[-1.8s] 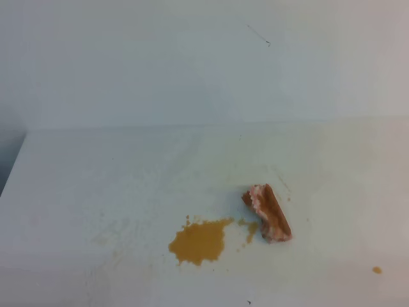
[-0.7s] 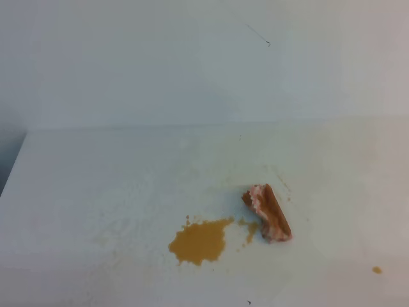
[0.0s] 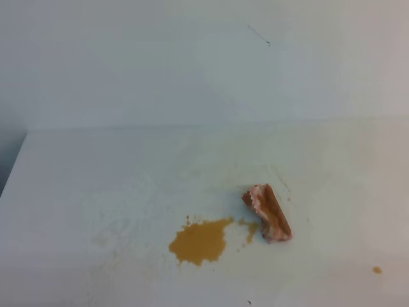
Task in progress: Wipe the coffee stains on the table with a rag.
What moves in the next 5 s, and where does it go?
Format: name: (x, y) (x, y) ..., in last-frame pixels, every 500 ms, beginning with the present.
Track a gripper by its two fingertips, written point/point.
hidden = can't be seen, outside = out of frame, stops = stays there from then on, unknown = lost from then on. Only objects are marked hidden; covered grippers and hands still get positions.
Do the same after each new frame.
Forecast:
stained pink rag: (268, 213) (268, 213) (268, 213) (268, 213) (268, 213) (268, 213) (268, 213) (268, 216) (267, 217) (266, 218) (264, 223)
robot's right gripper: outside outside outside outside outside (341, 172)/(349, 171) (260, 200)/(282, 192) (271, 197)/(294, 189) (267, 204)/(291, 198) (262, 203)/(286, 199) (251, 215)/(274, 210)

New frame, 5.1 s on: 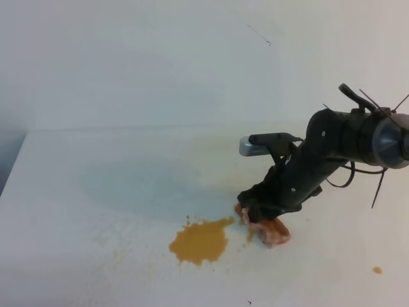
stained pink rag: (263, 224) (231, 239) (212, 247) (212, 246) (209, 248) (184, 232) (171, 217) (197, 218) (224, 219) (230, 219) (232, 218)
robot's right gripper: (250, 218)/(273, 213) (223, 238)/(242, 233) (200, 244)/(221, 238) (209, 232)/(239, 215) (206, 258)/(231, 242) (198, 240)/(201, 238) (163, 241)/(166, 239) (194, 249)/(198, 246) (232, 223)/(235, 221) (171, 247)/(174, 244) (188, 256)/(191, 254)

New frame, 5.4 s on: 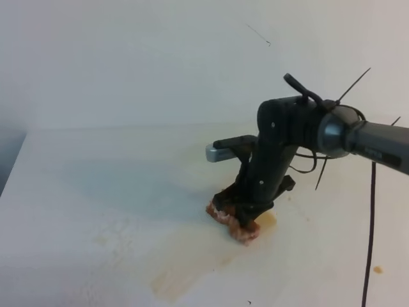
stained pink rag: (234, 218) (297, 201) (332, 161) (333, 194) (332, 205) stops
robot's right gripper: (243, 223)/(246, 222) (302, 199)/(305, 198) (336, 152)/(341, 150) (342, 162)/(360, 153) (379, 147)/(387, 143) outside outside outside outside outside outside

